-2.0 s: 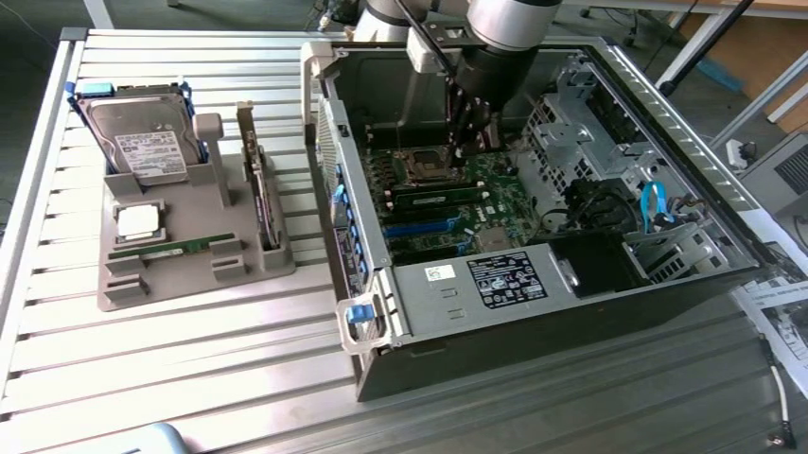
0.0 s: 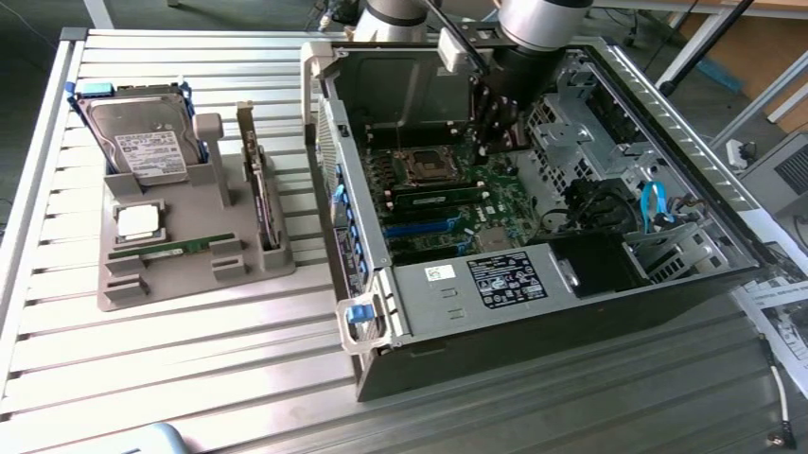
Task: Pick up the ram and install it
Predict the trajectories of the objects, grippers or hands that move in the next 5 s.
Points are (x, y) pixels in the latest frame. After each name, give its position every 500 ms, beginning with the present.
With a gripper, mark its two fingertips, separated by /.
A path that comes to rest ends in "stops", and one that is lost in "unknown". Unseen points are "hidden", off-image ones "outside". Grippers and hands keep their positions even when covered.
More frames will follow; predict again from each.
gripper: (460, 220)/(460, 220) (468, 220)/(468, 220) (478, 220)/(478, 221) (490, 221)/(490, 221) (494, 221)/(494, 221) (494, 221)/(494, 221) (494, 221)/(494, 221) (494, 221)/(494, 221) (487, 221)/(488, 221) (479, 225)/(479, 225) (477, 232)/(477, 232)

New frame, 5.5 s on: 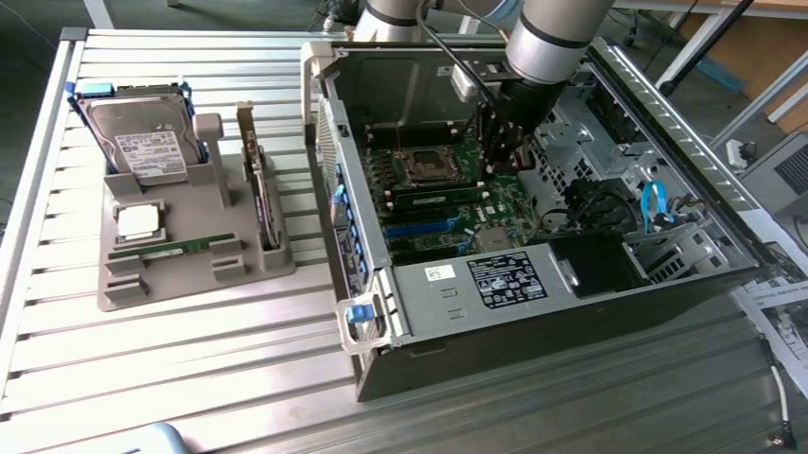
gripper: (475, 238)/(475, 238) (474, 245)/(474, 245) (473, 247)/(473, 248) (472, 250)/(472, 251) (474, 246)/(474, 246) (478, 235)/(478, 236) (475, 231)/(475, 231) (461, 230)/(461, 231) (442, 230)/(442, 230) (427, 230)/(427, 230) (411, 230)/(411, 231)

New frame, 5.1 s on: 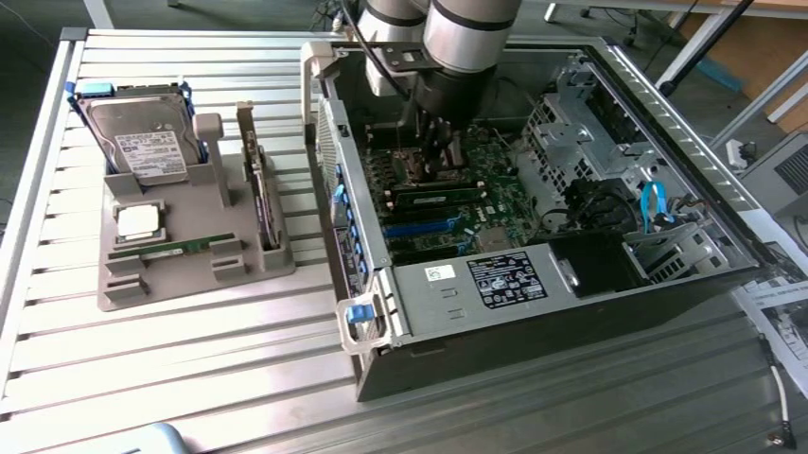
gripper: (407, 230)/(407, 231) (397, 232)/(397, 232) (394, 235)/(394, 235) (392, 237)/(392, 237) (391, 241)/(391, 241) (391, 245)/(391, 245) (390, 247)/(390, 248) (390, 250)/(390, 250) (390, 251)/(390, 251) (391, 244)/(391, 245) (392, 240)/(392, 240)

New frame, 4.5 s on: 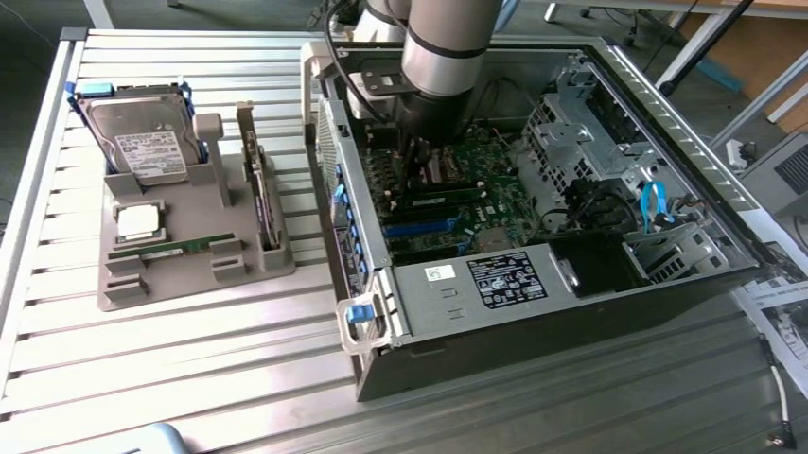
gripper: (391, 244)/(391, 245) (392, 240)/(392, 240) (393, 232)/(393, 232) (393, 226)/(393, 227) (394, 219)/(394, 220) (395, 209)/(395, 209) (396, 200)/(396, 201) (404, 199)/(404, 200) (418, 200)/(418, 201) (435, 201)/(435, 202) (450, 202)/(450, 203)

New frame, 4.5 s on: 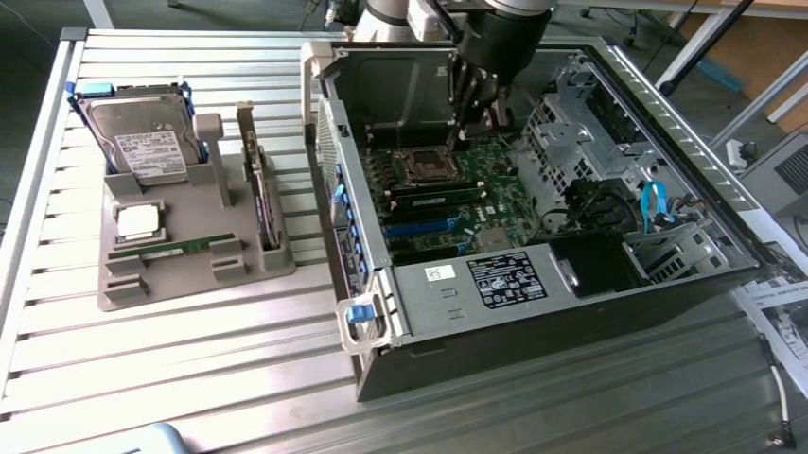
gripper: (435, 201)/(435, 202) (450, 202)/(450, 203) (466, 203)/(466, 204) (484, 204)/(484, 204) (503, 205)/(503, 205) stops

